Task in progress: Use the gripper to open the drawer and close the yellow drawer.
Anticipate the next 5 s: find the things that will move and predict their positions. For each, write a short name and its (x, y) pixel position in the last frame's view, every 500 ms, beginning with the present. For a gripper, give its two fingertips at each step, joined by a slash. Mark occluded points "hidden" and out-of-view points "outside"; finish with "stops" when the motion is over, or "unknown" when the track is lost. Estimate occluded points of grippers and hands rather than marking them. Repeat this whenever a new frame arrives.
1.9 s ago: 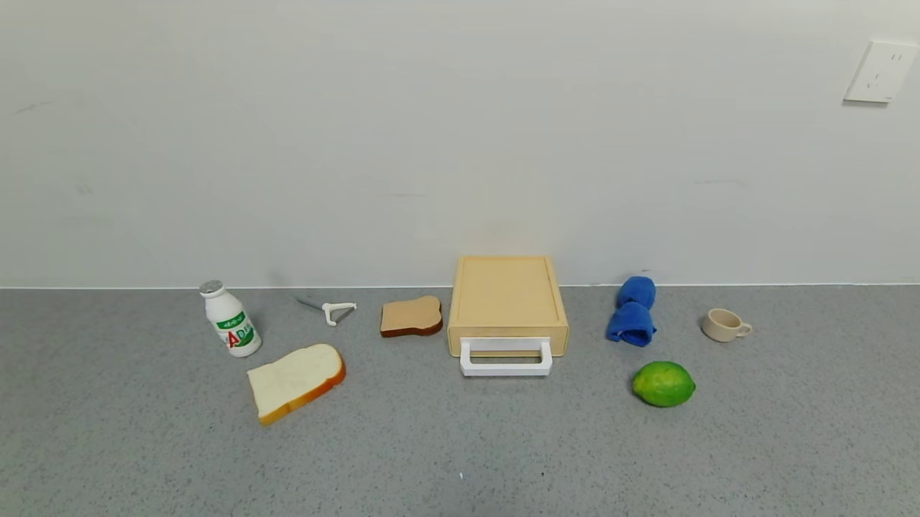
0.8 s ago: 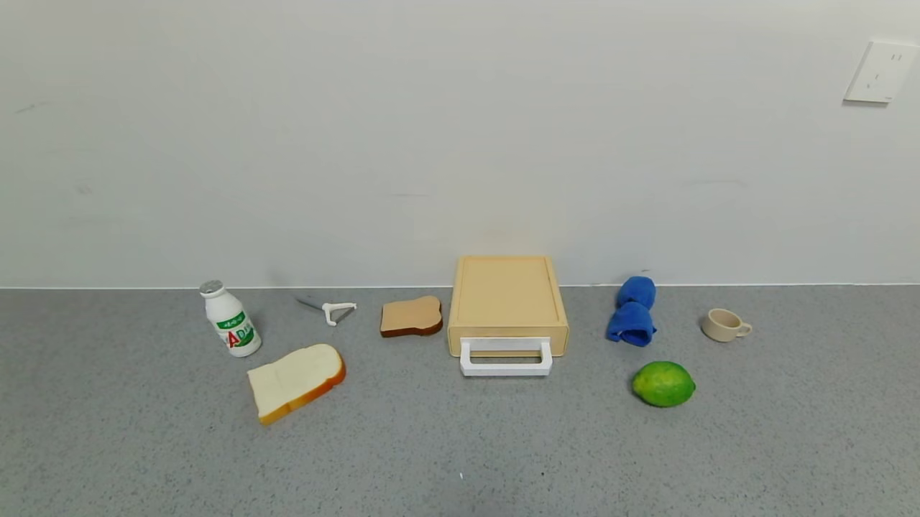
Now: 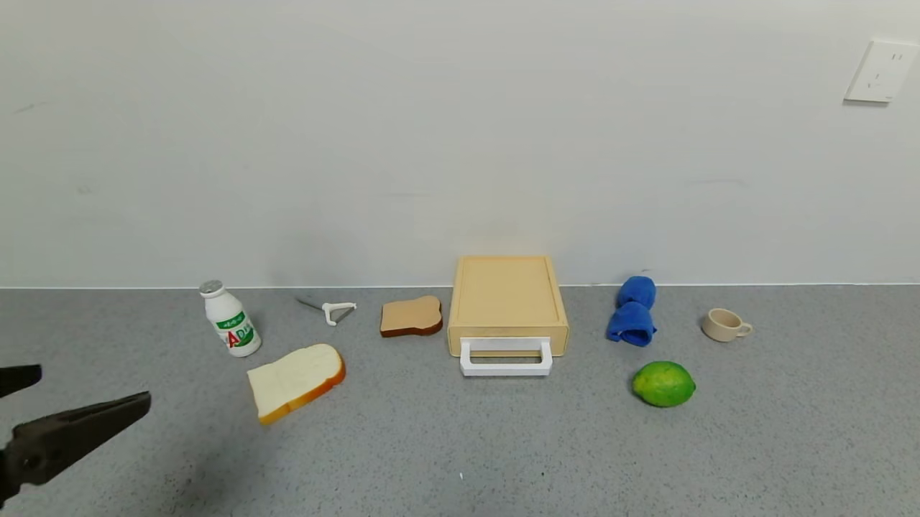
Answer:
robot's left gripper: (57, 381)/(159, 407) (226, 334)/(301, 367) (334, 323)/(399, 359) (396, 336)/(456, 378) (430, 349)/(444, 358) (455, 333)/(458, 334) (496, 327)/(499, 327) (497, 347)/(500, 347) (490, 351)/(494, 351) stops

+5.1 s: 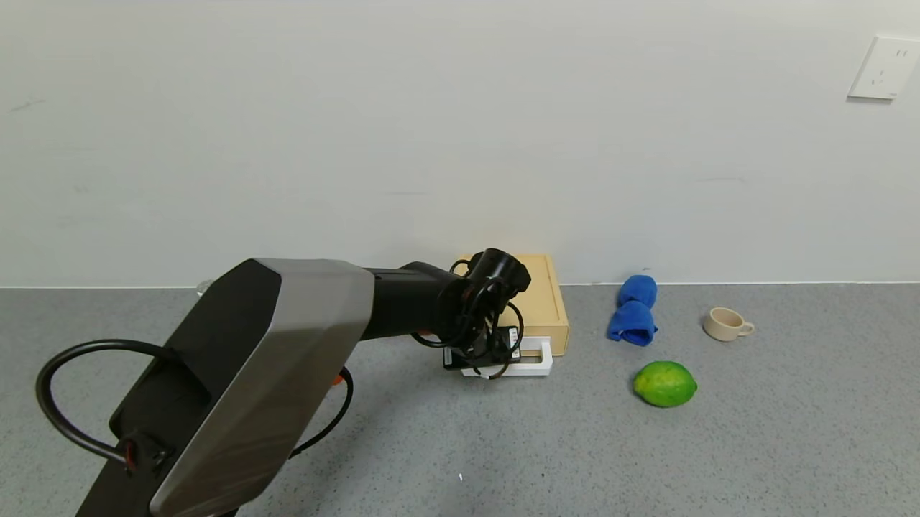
yellow drawer with white handle: (507, 317) (509, 321) (509, 330) (509, 339) (509, 348) (510, 362) (510, 377) (511, 384) (511, 390) stops
robot's left gripper: (490, 361)/(493, 360) (488, 370)/(491, 369) (488, 378)/(491, 377) (487, 389)/(491, 389) (488, 408)/(491, 407) (487, 422)/(490, 421) (487, 441)/(491, 440) (486, 454)/(490, 454) (487, 448)/(491, 448) (481, 422)/(486, 422) (428, 388)/(432, 390)

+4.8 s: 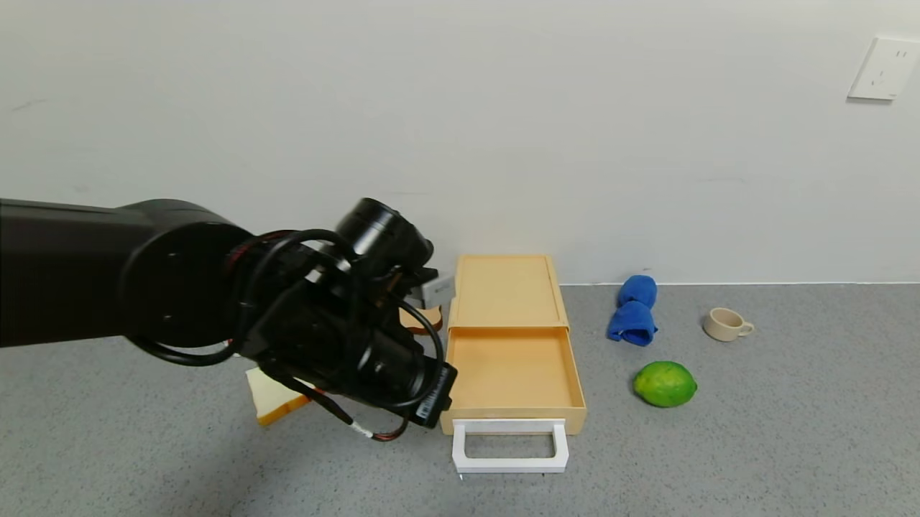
robot's left gripper: (449, 412)/(452, 413) (407, 378)/(410, 379) (396, 382)/(400, 384) (399, 387)/(402, 389) (397, 397)/(400, 399) (397, 398)/(400, 400) (426, 391)/(430, 392) (465, 385)/(469, 386) (468, 424)/(472, 424) (483, 442)/(487, 442) (495, 444)/(499, 444)

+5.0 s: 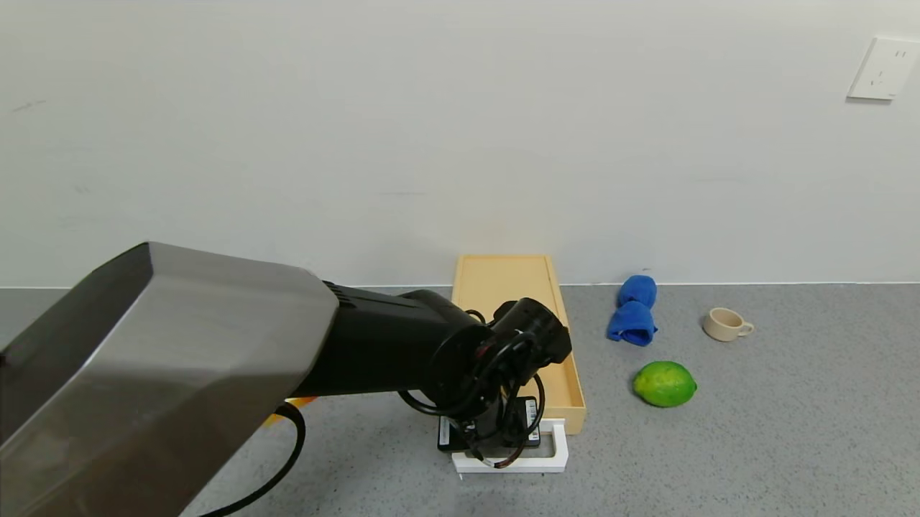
yellow drawer with white handle: (512, 395) (512, 395) (512, 394) (512, 382) (511, 369) (509, 356) (508, 343) (507, 331) (507, 321) stops
robot's left gripper: (495, 444)/(499, 444) (496, 447)/(500, 447) (499, 434)/(503, 434) (499, 421)/(503, 420) (498, 404)/(502, 404) (497, 388)/(500, 388) (494, 373)/(498, 373) (494, 360)/(497, 359) (493, 347)/(496, 347) (493, 345)/(496, 344) (484, 340)/(487, 340)

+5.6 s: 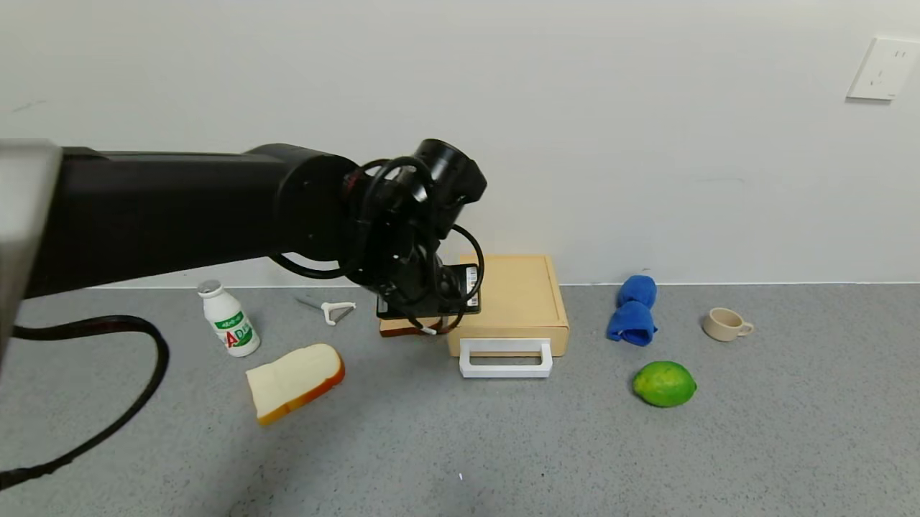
robot's left gripper: (445, 310)/(449, 310) (402, 311)/(421, 311) (361, 299)/(411, 305) (301, 302)/(365, 315) (146, 338)/(229, 352) outside outside outside outside outside outside

